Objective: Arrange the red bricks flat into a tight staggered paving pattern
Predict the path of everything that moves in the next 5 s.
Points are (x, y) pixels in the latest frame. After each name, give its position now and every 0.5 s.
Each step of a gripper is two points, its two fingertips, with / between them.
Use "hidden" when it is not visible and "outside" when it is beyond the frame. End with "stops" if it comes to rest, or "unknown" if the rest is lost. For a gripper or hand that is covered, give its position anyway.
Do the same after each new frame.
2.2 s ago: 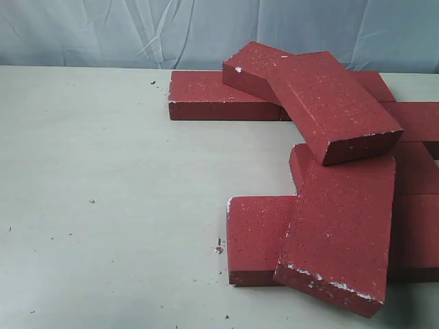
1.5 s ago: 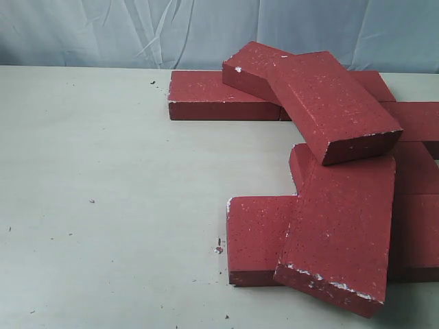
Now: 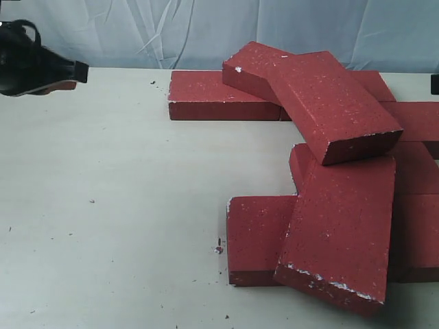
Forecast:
red brick: (332, 108) (332, 108) (332, 108) (332, 108) (332, 108) (335, 108) (350, 106) (331, 69) (281, 51) (223, 74) (171, 114)
robot's left gripper: (77, 84)/(77, 84) (160, 85)/(160, 85) (216, 120)/(235, 95) (274, 125)/(307, 96) (294, 125)/(327, 97) (303, 129)/(336, 103) (318, 130)/(341, 110) (296, 81)/(311, 54) (245, 75)/(256, 49) (188, 87)/(197, 62) (141, 132)/(149, 110)
robot's right gripper: outside outside outside (435, 76)/(435, 76) (436, 76)/(436, 76) (436, 76)/(436, 76) (435, 76)/(435, 76) outside outside outside outside

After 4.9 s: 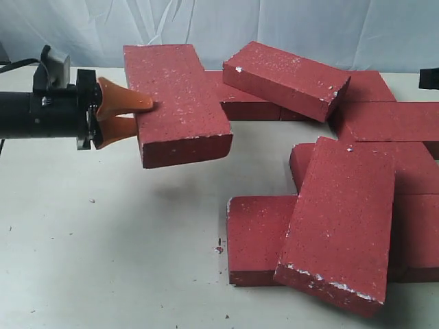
red brick: (176, 106) (156, 147) (152, 157) (148, 167) (144, 175) (144, 175) (144, 175) (145, 176) (147, 177) (144, 167) (154, 156)
robot's left gripper: (147, 125)/(155, 102) (126, 164)/(141, 149) (107, 183)/(138, 167) (54, 143)/(86, 136) (40, 112)/(41, 112) (95, 96)/(95, 96) (131, 99)/(131, 99) (139, 109)/(139, 109) (136, 120)/(137, 120) (101, 133)/(101, 133) (94, 153)/(95, 153)
robot's right gripper: outside outside outside outside (301, 78)/(301, 78) (196, 156)/(196, 156) (154, 254)/(154, 254) (151, 244)/(151, 244) (167, 235)/(167, 235) (192, 201)/(192, 201) (230, 147)/(230, 147)

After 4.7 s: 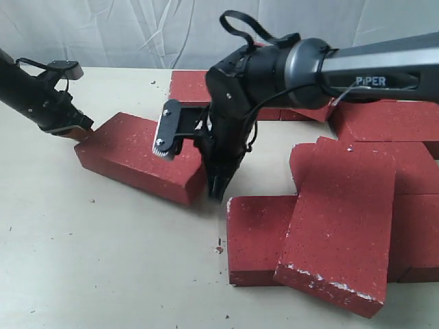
red brick: (146, 158) (158, 154) (158, 154) (158, 154) (161, 153) (173, 148) (173, 148) (182, 144) (187, 136) stops
robot's left gripper: (97, 143)/(97, 143) (89, 148)/(89, 148) (71, 155)/(71, 155) (70, 137)/(70, 137) (85, 149)/(85, 149) (104, 139)/(104, 139) (99, 144)/(99, 144) (113, 149)/(113, 149) (121, 133)/(121, 133) (125, 124)/(125, 124) (108, 123)/(109, 123)
robot's right gripper: (212, 174)/(212, 174) (234, 145)/(234, 145) (244, 162)/(244, 162) (191, 196)/(191, 196) (195, 190)/(195, 190) (210, 170)/(210, 170) (199, 183)/(199, 183) (194, 172)/(194, 172) (192, 155)/(192, 155) (198, 148)/(198, 148) (198, 153)/(198, 153)

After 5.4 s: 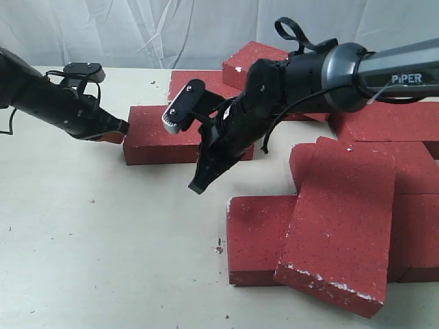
red brick: (189, 134) (192, 133) (195, 132) (197, 132) (199, 132) (207, 132) (220, 133) (231, 134) stops
robot's left gripper: (120, 138)/(120, 138) (129, 134)/(130, 134) (134, 137)/(135, 137) (134, 141)/(134, 141) (129, 132)/(129, 132) (150, 135)/(150, 135) (158, 138)/(158, 138) (167, 138)/(167, 138) (153, 134)/(153, 134) (151, 143)/(152, 143) (155, 140)/(155, 140)
robot's right gripper: (202, 164)/(202, 164) (199, 154)/(199, 154) (203, 162)/(203, 162) (211, 159)/(211, 159) (270, 127)/(270, 127) (270, 129)/(270, 129) (251, 155)/(251, 155) (259, 150)/(259, 150) (252, 145)/(252, 145) (219, 166)/(219, 166) (222, 154)/(222, 154)

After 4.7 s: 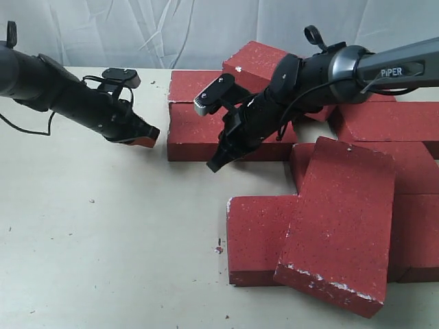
red brick: (231, 132) (231, 132) (231, 132) (240, 132) (255, 132) (269, 132) (277, 131) (281, 131) stops
robot's left gripper: (154, 143)/(154, 143) (156, 136)/(157, 136) (154, 131)/(154, 131) (168, 135)/(168, 135) (184, 138)/(184, 138) (207, 131)/(207, 131) (208, 126)/(208, 126) (220, 130)/(220, 130) (216, 130)/(217, 130) (212, 131)/(212, 131) (223, 133)/(223, 133)
robot's right gripper: (221, 154)/(221, 154) (224, 157)/(224, 157) (245, 151)/(245, 151) (304, 113)/(304, 113) (315, 104)/(315, 104) (317, 101)/(317, 101) (316, 100)/(316, 100) stops

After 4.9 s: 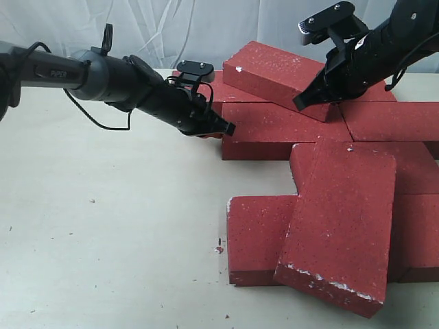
red brick: (339, 227) (339, 227) (339, 227) (339, 227) (339, 227) (339, 227) (339, 227) (335, 218) (325, 203) (272, 169) (198, 146)
robot's left gripper: (224, 132)/(225, 133) (205, 130)/(205, 130) (169, 122)/(169, 122) (188, 160)/(188, 160) (240, 231)/(240, 231) outside outside (344, 312)/(344, 312) (341, 289)/(342, 290) (249, 229)/(250, 229) (124, 179)/(124, 179)
robot's right gripper: (315, 98)/(315, 98) (314, 98)/(314, 98) (275, 98)/(275, 98) (298, 95)/(298, 95) (377, 93)/(377, 93) (374, 111)/(374, 111) (361, 138)/(361, 138) (355, 138)/(355, 138) (349, 131)/(349, 131) (335, 113)/(335, 113) (263, 113)/(263, 113)

